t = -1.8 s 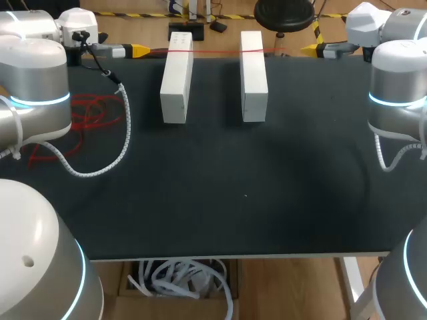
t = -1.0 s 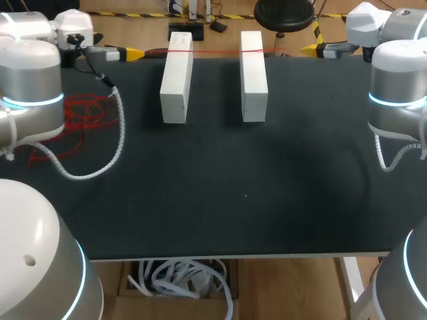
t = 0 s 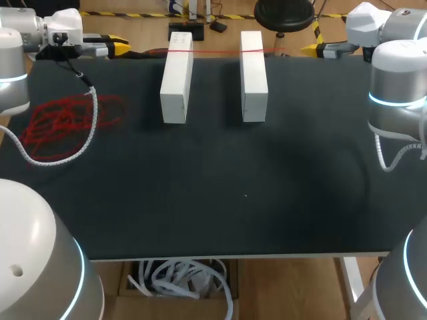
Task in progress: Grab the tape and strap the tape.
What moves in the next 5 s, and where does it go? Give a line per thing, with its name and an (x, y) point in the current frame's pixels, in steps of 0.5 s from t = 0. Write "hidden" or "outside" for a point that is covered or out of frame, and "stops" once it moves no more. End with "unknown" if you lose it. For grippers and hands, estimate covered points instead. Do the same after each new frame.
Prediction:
robot's left gripper: (124, 45) (129, 45) (134, 44) (141, 44) (146, 46) (145, 51) (146, 53) (148, 54) stops

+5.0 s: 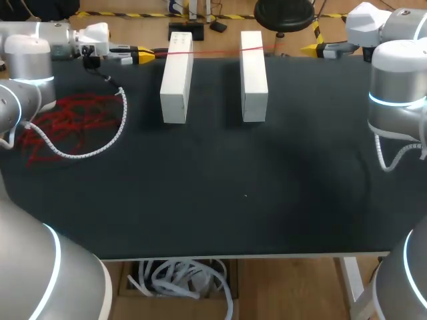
thin red strap: (215, 52) (213, 51) (220, 45) (227, 39) (232, 15) (230, 13) (236, 9) (250, 0) (260, 0) (263, 4) (267, 3)
robot's left gripper: (150, 55) (149, 48) (152, 32) (163, 19) (167, 3) (170, 2) (173, 4) outside outside outside outside

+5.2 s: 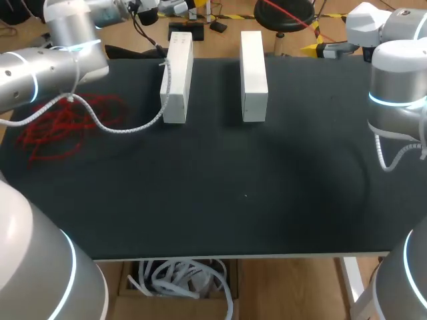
robot's right gripper: (323, 35) (323, 35) (323, 35) (323, 35) (326, 45) (320, 44) (319, 42) (315, 46) (324, 43) (334, 31) (335, 26)

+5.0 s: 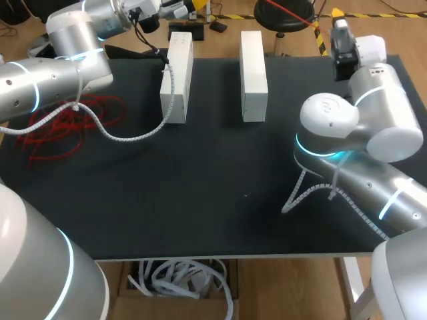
thin red strap: (272, 2) (271, 3) (271, 3) (271, 3) (272, 3) (274, 2) (274, 4) (275, 9) (276, 13) (275, 15) (275, 17)
robot's right gripper: (335, 26) (327, 32) stops

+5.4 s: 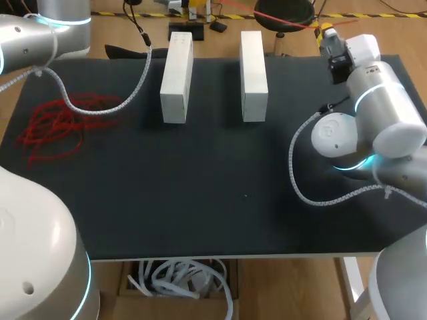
thin red strap: (275, 19) (273, 29) (274, 31) (277, 33) (279, 33) (281, 34) (281, 36) (282, 38) (283, 40) (282, 43) (282, 44)
robot's left gripper: outside outside outside outside outside outside outside outside outside (225, 6) (228, 5)

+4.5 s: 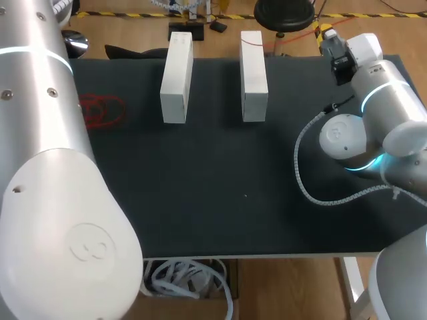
thin red strap: (282, 43) (282, 44) (281, 41) (279, 40) (281, 38) (283, 35) (283, 34) (281, 30) (277, 27) (273, 32) (270, 39)
robot's right gripper: (325, 31) (325, 31) (326, 27) (328, 17) (331, 16) (334, 17) (335, 18) (338, 11) outside (316, 5) (300, 7)

